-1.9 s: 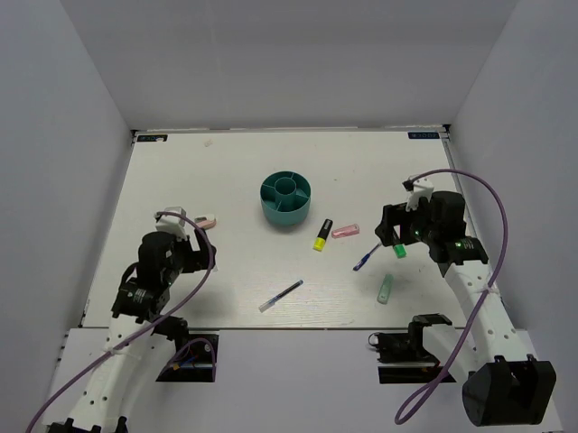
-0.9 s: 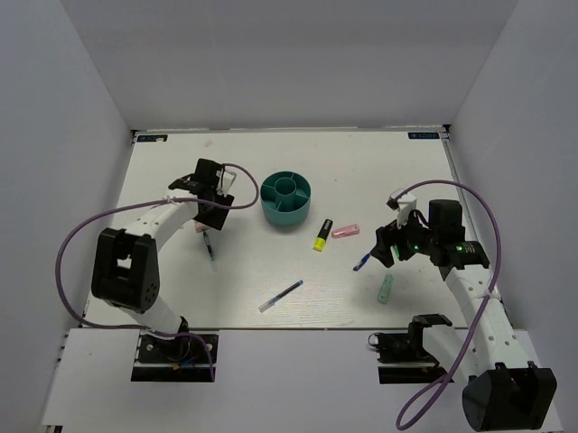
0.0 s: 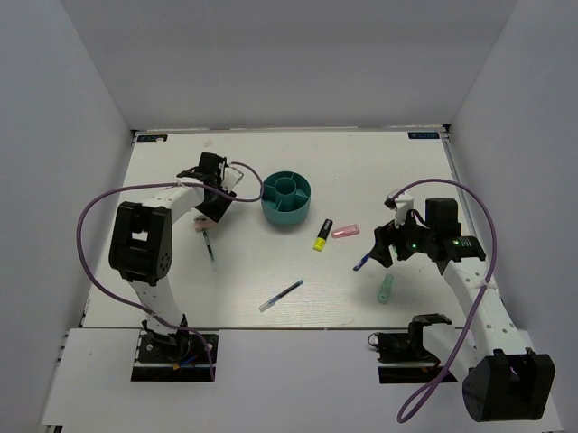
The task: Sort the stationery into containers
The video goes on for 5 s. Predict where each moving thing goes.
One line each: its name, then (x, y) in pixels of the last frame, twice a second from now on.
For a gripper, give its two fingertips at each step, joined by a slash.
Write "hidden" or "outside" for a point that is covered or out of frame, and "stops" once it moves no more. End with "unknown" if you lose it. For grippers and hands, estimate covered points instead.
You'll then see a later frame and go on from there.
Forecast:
small pink stapler: (205, 222) (204, 222) (202, 225) (203, 221) (209, 204) (234, 192) (264, 186) (271, 188) (271, 191) (270, 196) (268, 201)
robot's left gripper: (203, 210)/(216, 219) (205, 212)/(218, 221) (207, 217)/(214, 222) (207, 213)/(215, 217) (209, 200)/(217, 203) (229, 177)/(238, 178) (265, 168)/(273, 170) (272, 173)/(278, 174) (270, 178)/(276, 178) (269, 183)/(275, 184) (263, 188)/(276, 189)

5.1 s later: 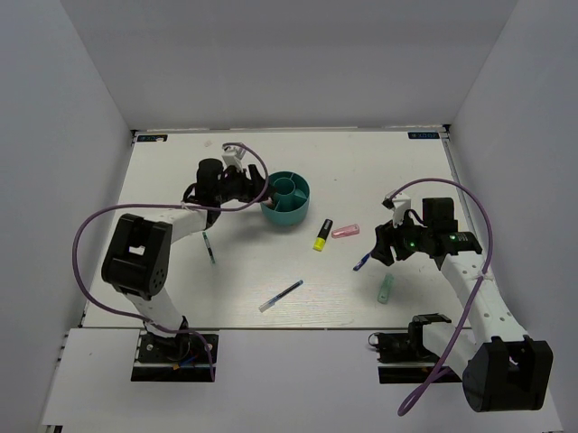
green pen with clear cap: (210, 253) (210, 253) (210, 253) (210, 253) (211, 253) (215, 246) (235, 191) hidden hidden hidden hidden
robot's left gripper: (263, 187)/(276, 189) (230, 182)/(240, 180) (204, 244)/(216, 239) (202, 240)/(211, 237) (201, 237)/(208, 234) (206, 235)/(207, 235) (228, 162)/(230, 161) (257, 125)/(259, 125) (265, 128)/(266, 128) (272, 135)/(274, 135) (274, 148)/(279, 148)
robot's right gripper: (372, 254)/(387, 243) (371, 251)/(388, 240) (367, 231)/(375, 227) (367, 234)/(375, 231) (368, 234)/(376, 231) (369, 234)/(378, 231) (374, 234)/(374, 234) (374, 234)/(374, 234) (375, 234)/(375, 234) (377, 233)/(377, 233) (373, 234)/(382, 231)

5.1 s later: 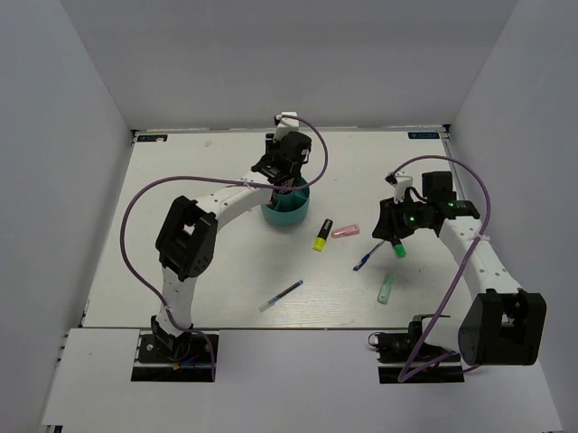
blue pen with clear cap: (281, 296) (281, 296) (281, 296) (281, 296) (281, 296) (283, 295) (289, 293) (296, 292) hidden hidden hidden
robot's left gripper: (272, 153)/(281, 153) (278, 147)/(278, 147) (212, 238)/(241, 237) (194, 273)/(211, 269) (176, 269)/(196, 260) stops
robot's right gripper: (373, 234)/(382, 230) (375, 233)/(375, 233) (340, 268)/(337, 254) (286, 286)/(281, 276) (282, 293)/(278, 283) (292, 289)/(288, 280) (293, 291)/(293, 290) (305, 290)/(305, 290) (301, 218)/(301, 218) (306, 147)/(306, 147) (304, 137)/(304, 137)

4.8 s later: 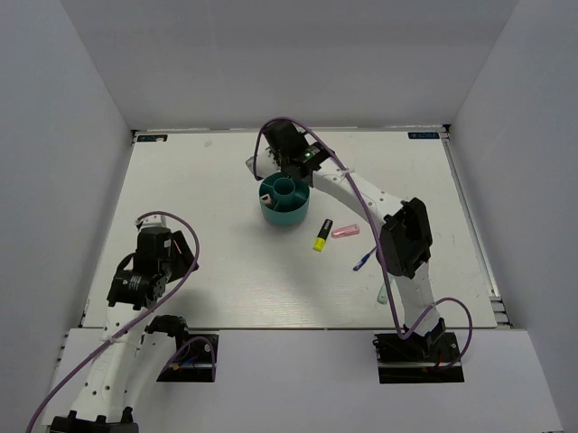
robot's left gripper: (172, 268)/(193, 259) (173, 268)/(194, 259) (173, 268)/(194, 259) (173, 267)/(194, 259) (173, 267)/(194, 259) (173, 267)/(194, 259) (206, 260)/(206, 260) (294, 227)/(308, 234) (324, 217)/(338, 224) (317, 219)/(331, 225) (321, 221)/(333, 226)
robot's right gripper: (301, 136)/(301, 136) (308, 143)/(308, 143) (306, 153)/(306, 153) (302, 164)/(302, 164) (297, 167)/(296, 166) (297, 169)/(292, 163) (306, 161)/(306, 161) (371, 228)/(380, 225) (389, 223)/(394, 225) (390, 220)/(396, 222) (392, 219)/(398, 222)

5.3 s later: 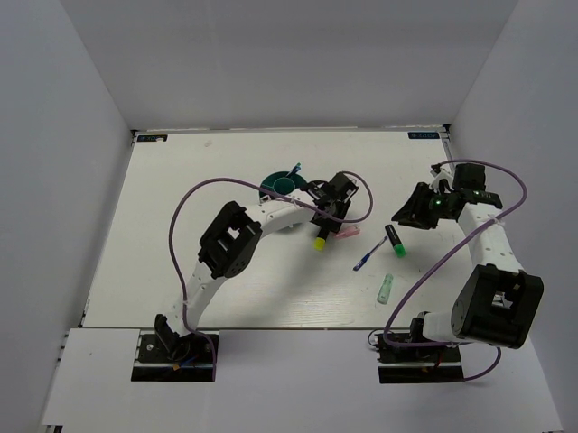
yellow and black highlighter: (322, 235) (321, 235) (325, 211) (316, 183) (304, 173) (304, 174) (303, 181) (302, 183) (301, 184) hidden (299, 185)
robot's left gripper: (323, 225)/(334, 229) (322, 225)/(329, 228) (329, 217)/(335, 220) (319, 159)/(327, 162) (305, 153)/(312, 154) (311, 162)/(316, 164) (306, 158)/(312, 160) (306, 167)/(311, 169) (300, 167)/(312, 172) (305, 168)/(312, 172) (278, 175)/(301, 183)
robot's right gripper: (393, 218)/(398, 221) (392, 216)/(401, 222) (389, 215)/(403, 223) (383, 220)/(383, 220) (379, 219)/(379, 219) (379, 220)/(379, 220) (379, 220)/(379, 220) (378, 219)/(378, 219) (378, 220)/(379, 219) (387, 227)/(393, 226) (393, 231)/(402, 228)

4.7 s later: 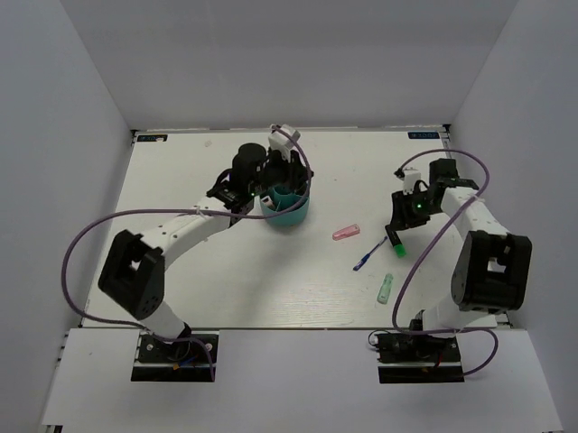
green and black highlighter: (396, 241) (396, 241) (396, 241) (398, 240) (397, 241) (362, 179) (310, 156) (298, 168) (299, 176) (301, 183) (302, 185)
robot's left gripper: (307, 169)/(313, 172) (258, 202)/(283, 210) (230, 238)/(256, 248) (222, 251)/(248, 261) (221, 257)/(246, 266) (221, 255)/(246, 263) (222, 251)/(248, 258) (224, 249)/(250, 256) stops
robot's right gripper: (390, 229)/(398, 227) (390, 230)/(399, 226) (388, 233)/(398, 228) (390, 233)/(396, 230) (387, 233)/(392, 230) (357, 173)/(361, 170) (301, 146)/(304, 143) (292, 160)/(294, 157) (293, 167)/(295, 164) (294, 180)/(297, 175) (299, 177)/(304, 168)

